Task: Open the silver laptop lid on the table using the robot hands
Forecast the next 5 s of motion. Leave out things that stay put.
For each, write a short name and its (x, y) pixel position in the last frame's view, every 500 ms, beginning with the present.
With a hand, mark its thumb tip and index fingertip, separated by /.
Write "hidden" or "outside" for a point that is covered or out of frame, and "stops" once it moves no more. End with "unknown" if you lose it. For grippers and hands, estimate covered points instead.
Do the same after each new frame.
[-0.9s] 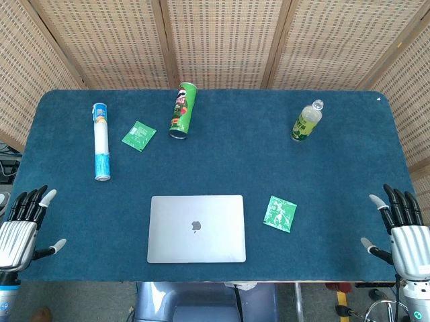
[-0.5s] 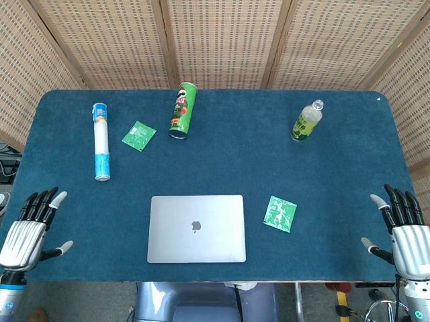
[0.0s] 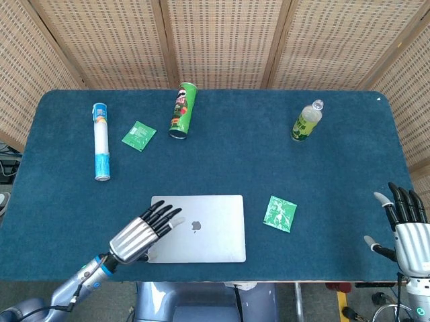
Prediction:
silver laptop: (197, 229) (197, 229) (197, 229) (197, 229) (197, 229) (198, 222) (199, 209) (199, 195) stops
left robot hand: (157, 254)/(185, 219) (189, 266)/(222, 236) (194, 267)/(227, 238) (196, 267)/(229, 238) (195, 265)/(227, 235) (198, 257)/(225, 231) (200, 241)/(224, 218) (200, 213)/(222, 184) (201, 205)/(221, 172) (201, 204)/(221, 170) (201, 203)/(220, 168)
right robot hand: (365, 237)/(375, 193) (368, 235)/(379, 191) (369, 235)/(379, 191) (370, 235)/(381, 191) (370, 235)/(382, 191) (370, 235)/(382, 191) (368, 235)/(380, 191) (353, 240)/(352, 199) (311, 244)/(300, 218) (274, 236)/(259, 219) (258, 235)/(245, 222)

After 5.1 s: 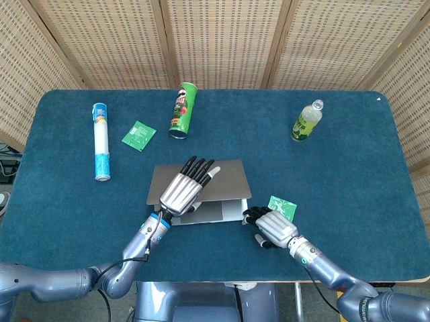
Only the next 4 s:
silver laptop: (200, 192) (200, 192) (200, 192) (200, 192) (199, 184) (199, 179) (198, 176) stops
left robot hand: (201, 203)/(220, 168) (200, 197)/(217, 162) (188, 178)/(201, 142) (175, 165)/(185, 129) (170, 153)/(180, 116) (168, 144)/(179, 107) (168, 138)/(181, 99) (164, 142)/(178, 103) (120, 166)/(122, 115)
right robot hand: (256, 235)/(243, 223) (255, 234)/(245, 225) (253, 231)/(242, 222) (249, 231)/(239, 223) (249, 231)/(240, 226) (249, 232)/(240, 226) (249, 233)/(240, 227) (254, 222)/(244, 213) (304, 203)/(296, 189)

